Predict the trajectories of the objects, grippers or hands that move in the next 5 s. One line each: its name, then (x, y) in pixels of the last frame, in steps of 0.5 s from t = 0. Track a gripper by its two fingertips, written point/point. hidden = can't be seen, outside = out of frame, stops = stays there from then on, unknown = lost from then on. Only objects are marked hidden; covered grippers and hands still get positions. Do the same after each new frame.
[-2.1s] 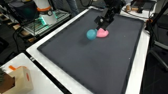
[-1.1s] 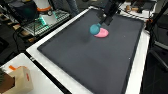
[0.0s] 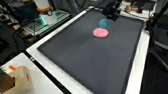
teal spoon: (104, 23) (106, 22) (107, 22) (106, 21) (105, 20) (104, 21) (103, 21) (103, 22) (103, 21) (104, 20) (105, 18)
gripper: (109, 19)/(111, 15) (110, 20)/(112, 15) (110, 20)/(112, 14) (110, 20)/(111, 14) (108, 21)/(109, 15) (107, 21)/(109, 15) (107, 22)/(108, 16) (106, 23)/(108, 17) (106, 22)/(108, 16) (107, 20)/(109, 14) (107, 16)/(110, 10)

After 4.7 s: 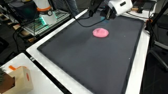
teal spoon: (105, 19) (105, 17) (106, 14) (107, 11) (107, 10) (107, 10) (107, 9) (106, 10) (101, 11) (99, 14) hidden
gripper: (107, 19)/(109, 13) (108, 15)/(110, 9) (110, 9)/(112, 4) (112, 3)/outside (112, 0)/outside (111, 0)/outside (111, 0)/outside (111, 4)/outside (104, 9)/(105, 2) (102, 14)/(102, 6) (104, 23)/(105, 16)

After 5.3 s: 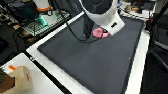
teal spoon: hidden hidden hidden hidden hidden hidden hidden hidden hidden (103, 31) (104, 26)
gripper: (106, 27)/(106, 20) (106, 32)/(106, 25) (106, 34)/(107, 28) (105, 35)/(107, 29) (104, 36)/(106, 30) (104, 36)/(106, 30) (104, 36)/(106, 30) (104, 35)/(106, 29) (104, 34)/(106, 28) (105, 32)/(107, 26) (107, 27)/(109, 20)

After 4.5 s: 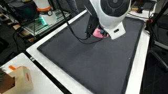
teal spoon: (103, 31) (104, 26) (106, 21) (107, 16) (109, 11) (109, 9) (109, 9) (112, 11) (114, 15) (108, 18) (102, 20)
gripper: (105, 32)/(107, 26) (107, 26)/(109, 20) (109, 20)/(111, 13) (112, 10)/(113, 5) (114, 3)/outside outside outside outside (119, 4)/(122, 4) (109, 9)/(113, 12) (104, 9)/(107, 13)

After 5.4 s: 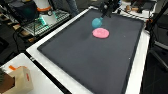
teal spoon: (98, 22) (94, 25) (94, 27) (94, 28) (94, 28) (96, 27) (98, 24) (101, 20) (103, 17) (103, 15) (104, 15)
gripper: (104, 13)/(107, 16) (101, 17)/(104, 20) (100, 20)/(103, 22) (100, 21)/(103, 24) (100, 21)/(103, 24) (102, 21)/(105, 23) (104, 19)/(107, 19) (107, 15)/(111, 15) (109, 9)/(113, 8) (109, 7)/(113, 7) (108, 8)/(113, 7)

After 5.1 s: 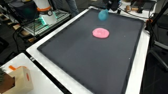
teal spoon: (104, 15) (106, 13) (108, 13) (109, 14) (109, 15) (107, 16) (106, 17) (106, 17) (105, 18) (105, 19) (104, 21)
gripper: (109, 8)/(113, 6) (110, 9)/(114, 4) (112, 11)/(116, 5) (113, 14)/(116, 7) (112, 15)/(115, 9) (110, 17)/(113, 10) (109, 18)/(112, 12) (109, 19)/(112, 13) (108, 20)/(112, 14) stops

